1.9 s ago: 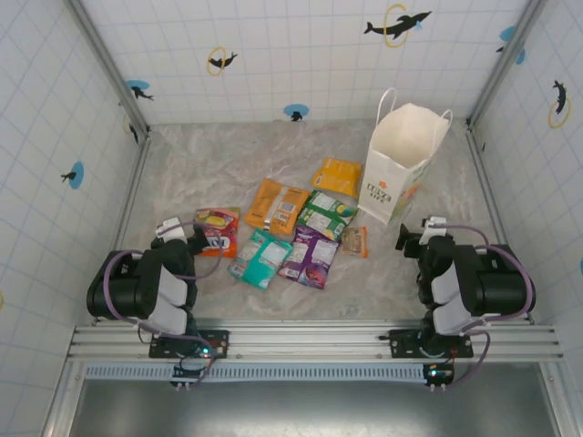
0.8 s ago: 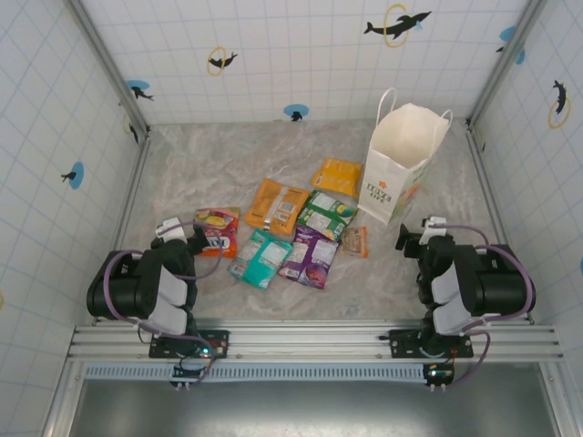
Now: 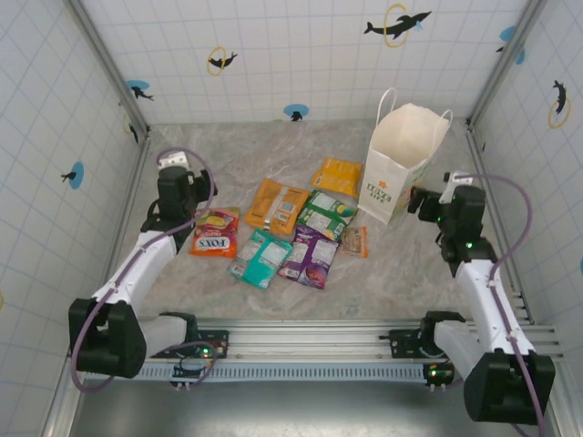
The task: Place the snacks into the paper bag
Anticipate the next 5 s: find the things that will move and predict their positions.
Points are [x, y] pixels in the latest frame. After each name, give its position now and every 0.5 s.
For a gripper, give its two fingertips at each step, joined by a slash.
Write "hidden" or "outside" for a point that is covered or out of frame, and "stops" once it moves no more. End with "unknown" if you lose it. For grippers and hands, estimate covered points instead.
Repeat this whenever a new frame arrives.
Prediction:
white paper bag: [403, 161] [403, 161] [403, 161] [403, 162] [404, 163] [407, 168] [412, 184] [412, 197] stops
robot's left gripper: [183, 178]/[209, 171] [238, 171]/[264, 170] [263, 194]/[287, 195] [263, 191]/[287, 192] [263, 192]/[287, 194] [261, 196]/[285, 198] [261, 210]/[284, 210] [266, 212]/[289, 211] stops
robot's right gripper: [413, 188]/[446, 195] [398, 146]/[433, 153] [366, 138]/[400, 146] [362, 135]/[384, 141] [374, 136]/[375, 136] [387, 144]/[387, 144] [389, 178]/[390, 178] [386, 188]/[386, 188] [381, 190]/[385, 190] [372, 193]/[391, 193] [370, 190]/[397, 191]

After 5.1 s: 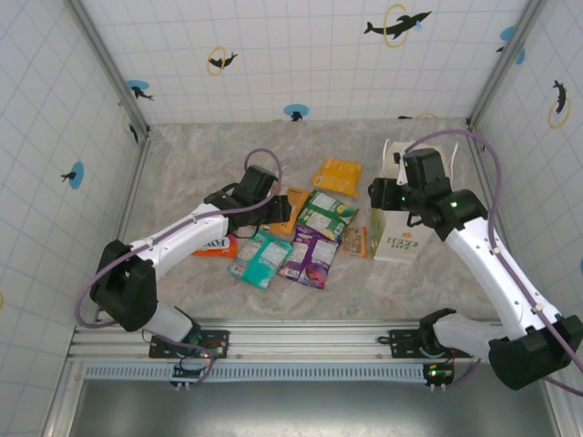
teal snack packet: [261, 259] [261, 259] [261, 259] [261, 259] [261, 258] [261, 257] [261, 256] [261, 256] [263, 252] [263, 236] [270, 212]
robot's left gripper: [267, 212]/[290, 209] [265, 210]/[286, 205] [244, 217]/[262, 207] [235, 232]/[250, 223] [233, 267]/[242, 253] [238, 276]/[242, 261] [239, 274]/[242, 259] [241, 273]/[244, 258] [245, 266]/[249, 259] [244, 233]/[247, 231] [258, 200]/[258, 200]
robot's right gripper: [370, 189]/[398, 191] [376, 174]/[404, 175] [355, 154]/[382, 148] [299, 188]/[321, 175] [267, 223]/[285, 211] [259, 239]/[276, 229] [267, 241]/[279, 235] [273, 248]/[282, 244] [274, 249]/[282, 246] [269, 224]/[283, 219] [282, 186]/[297, 179]

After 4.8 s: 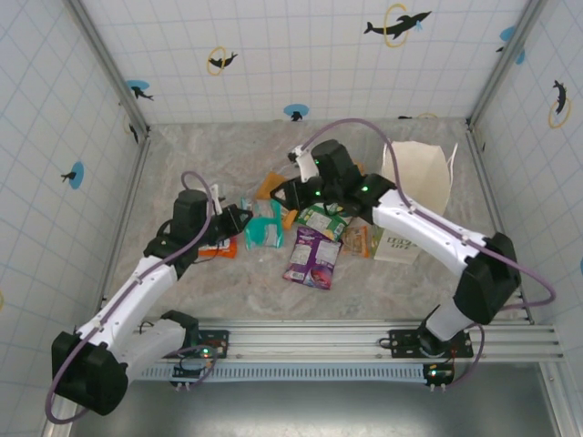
teal snack packet: [262, 223] [281, 196] [299, 168] [302, 168] [304, 166] [358, 113] [407, 101] [416, 141] [405, 176] [403, 192] [404, 200]
robot's left gripper: [251, 214]/[251, 214] [270, 180]/[270, 180] [275, 166]/[275, 166] [276, 162]/[276, 162] [277, 154]/[278, 156] [260, 145]/[272, 149] [258, 155]/[272, 154] [258, 159]/[271, 158] [259, 164]/[272, 163] [260, 182]/[272, 178] [252, 202]/[264, 195]
robot's right gripper: [272, 195]/[287, 189] [299, 177]/[316, 167] [319, 167]/[335, 154] [317, 174]/[320, 165] [318, 168]/[319, 165] [357, 128]/[361, 126] [429, 98]/[435, 98] [417, 156]/[422, 156] [411, 168]/[416, 169] [403, 166]/[422, 167] [374, 143]/[393, 141]

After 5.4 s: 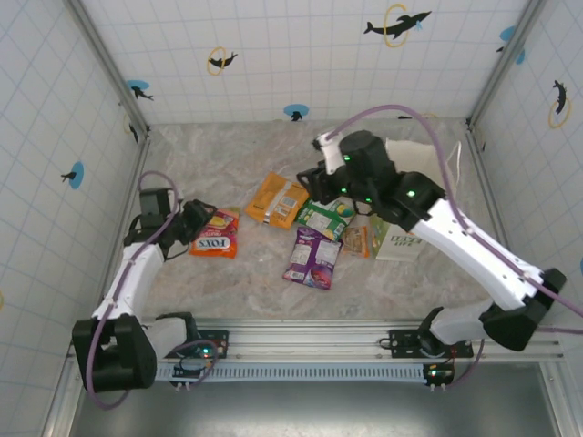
red-orange Fox's candy packet: [216, 232] [216, 232] [216, 232] [216, 232] [216, 232] [215, 231] [216, 225] [206, 212] [202, 193] [244, 174] [277, 196]
robot's left gripper: [206, 221]/[216, 209] [189, 247]/[196, 231] [189, 262]/[196, 245] [191, 262]/[197, 246] [193, 256]/[196, 243] [195, 248]/[197, 238] [199, 236]/[201, 230] [193, 213]/[193, 213] [198, 182]/[198, 182] [242, 165]/[242, 165] [269, 190]/[269, 190]
robot's right gripper: [300, 177]/[319, 166] [239, 214]/[254, 199] [216, 227]/[229, 213] [223, 233]/[236, 222] [227, 234]/[237, 226] [227, 234]/[234, 229] [227, 233]/[234, 228] [225, 226]/[236, 219] [227, 181]/[240, 172] [260, 178]/[273, 165] [295, 180]/[308, 163]

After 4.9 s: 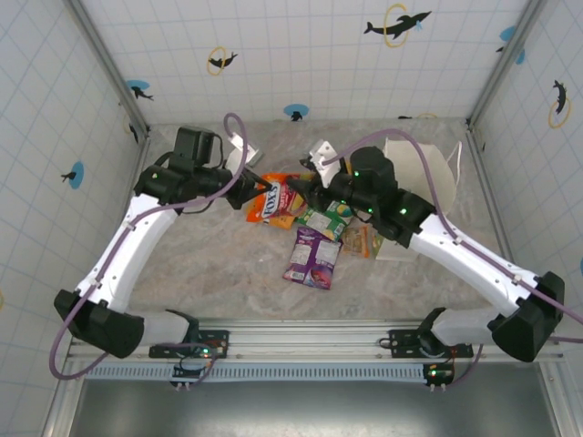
red-orange Fox's candy packet: [277, 198] [278, 191] [287, 199] [291, 194] [304, 179] [350, 129] [403, 105] [412, 121] [398, 103] [420, 111] [410, 150]
robot's left gripper: [270, 187]/[270, 187] [267, 192]/[267, 192] [271, 193]/[271, 193] [272, 183]/[272, 183] [265, 162]/[273, 175] [257, 158]/[275, 166] [264, 169]/[281, 172] [268, 172]/[285, 175] stops
robot's right gripper: [288, 181]/[301, 164] [307, 191]/[320, 168] [301, 204]/[309, 180] [305, 203]/[309, 191] [317, 195]/[319, 192] [359, 151]/[362, 149] [409, 128]/[412, 128] [411, 145]/[414, 145] [405, 119]/[408, 119] [422, 137]/[425, 137] [412, 164]/[415, 165]

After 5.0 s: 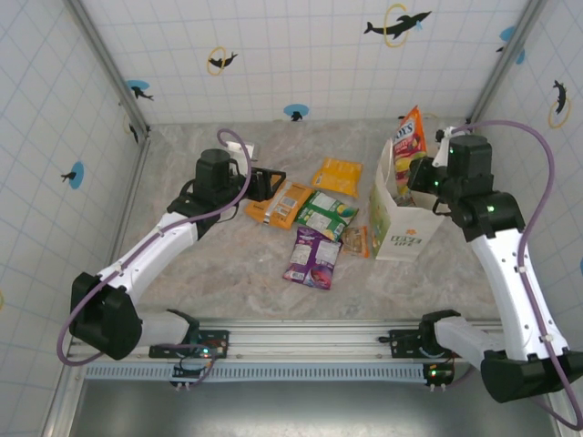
large orange snack pouch: [278, 201] [278, 201] [278, 201] [278, 201] [278, 201] [278, 201] [280, 201] [283, 201] [291, 196] [283, 172] [277, 182]
robot's left gripper: [268, 172]/[285, 175] [268, 173]/[285, 176] [269, 174]/[285, 177] [269, 182]/[285, 181] [241, 184]/[254, 176] [242, 210]/[252, 203] [247, 203]/[256, 198] [261, 209]/[269, 204] [273, 203]/[273, 202] [269, 173]/[269, 173] [265, 180]/[265, 180]
robot's right gripper: [412, 164]/[415, 164] [409, 171]/[412, 172] [404, 176]/[407, 177] [403, 158]/[416, 162] [357, 150]/[372, 150] [302, 174]/[319, 169] [294, 183]/[310, 177] [286, 187]/[301, 181] [297, 182]/[312, 177] [309, 179]/[323, 172] [305, 198]/[312, 175]

